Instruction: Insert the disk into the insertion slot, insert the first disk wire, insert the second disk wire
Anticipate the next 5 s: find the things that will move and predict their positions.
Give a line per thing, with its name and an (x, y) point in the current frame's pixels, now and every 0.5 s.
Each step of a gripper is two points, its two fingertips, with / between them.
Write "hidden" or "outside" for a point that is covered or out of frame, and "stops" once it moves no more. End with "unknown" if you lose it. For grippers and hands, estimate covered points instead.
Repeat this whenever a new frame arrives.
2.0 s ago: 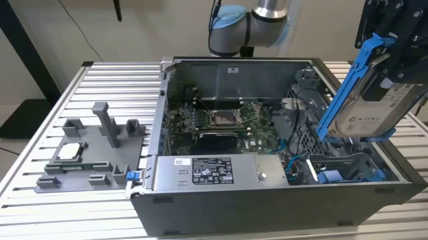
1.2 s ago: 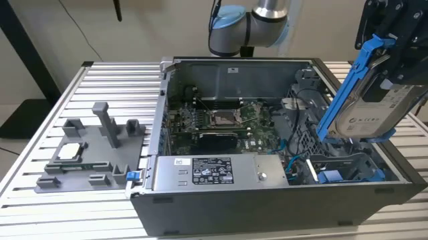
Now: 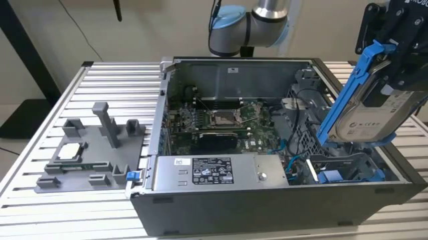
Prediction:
hard disk in blue caddy: (381, 99) (380, 101) (379, 106) (378, 111) (378, 112) (378, 112) (378, 113) (377, 115) (377, 121) (376, 126) (375, 130)
gripper: (364, 98)/(364, 98) (364, 99)/(364, 99) (363, 105)/(363, 105) (363, 110)/(363, 110) (363, 110)/(363, 110) (363, 110)/(363, 110) (363, 111)/(363, 111) (363, 114)/(363, 114) (363, 119)/(363, 119) (362, 124)/(362, 124) (361, 128)/(361, 128)

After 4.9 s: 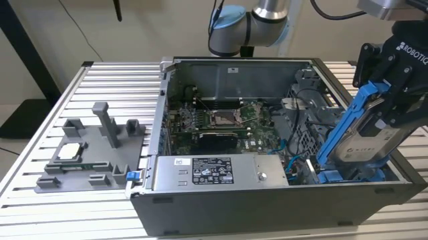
hard disk in blue caddy: (375, 129) (372, 131) (368, 133) (365, 135) (363, 137) (360, 140) (357, 143) (354, 147) (350, 152) (336, 168) (327, 179)
gripper: (361, 127)/(361, 127) (360, 130)/(360, 130) (355, 131)/(355, 131) (351, 133)/(351, 133) (350, 135)/(350, 135) (347, 139)/(347, 139) (344, 142)/(344, 142) (343, 144)/(343, 144) (340, 137)/(349, 150) (334, 120)/(362, 161) (335, 117)/(363, 158)

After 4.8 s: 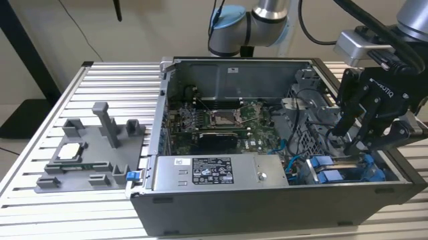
gripper: (335, 119)/(363, 160) (333, 115)/(360, 154) (336, 107)/(364, 147) (338, 104)/(367, 143) (338, 103)/(367, 141) (334, 102)/(361, 139) (333, 104)/(359, 140) (332, 106)/(357, 142) (340, 129)/(340, 129) stops

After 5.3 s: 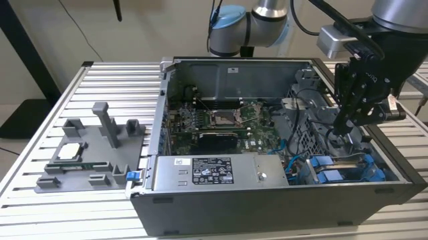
gripper: (340, 129)/(340, 129) (341, 129)/(341, 129) (342, 131)/(342, 131) (343, 134)/(343, 134) (344, 137)/(344, 137) (346, 141)/(346, 141) (347, 145)/(347, 145) (351, 149)/(351, 149) (355, 151)/(355, 151) (359, 152)/(359, 152) (359, 152)/(359, 152)

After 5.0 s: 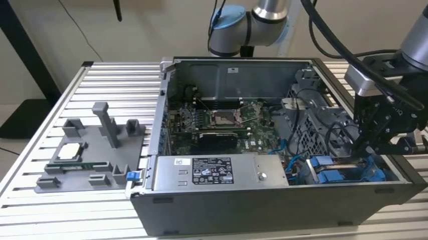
gripper: (359, 152)/(359, 152) (358, 152)/(358, 152) (356, 152)/(356, 152) (355, 153)/(355, 153) (355, 154)/(355, 154) (355, 154)/(355, 154) (354, 155)/(354, 155) (352, 157)/(352, 157) (352, 156)/(352, 156) (347, 130)/(372, 170) (350, 126)/(376, 166)

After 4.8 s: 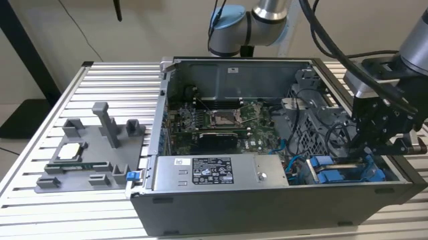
gripper: (348, 128)/(375, 168) (352, 123)/(379, 163) (353, 119)/(381, 159) (358, 118)/(386, 158) (360, 117)/(389, 156) (362, 115)/(390, 155) (362, 114)/(389, 153) (364, 114)/(388, 153) (364, 115)/(386, 154) (364, 115)/(384, 154) (364, 113)/(381, 152)

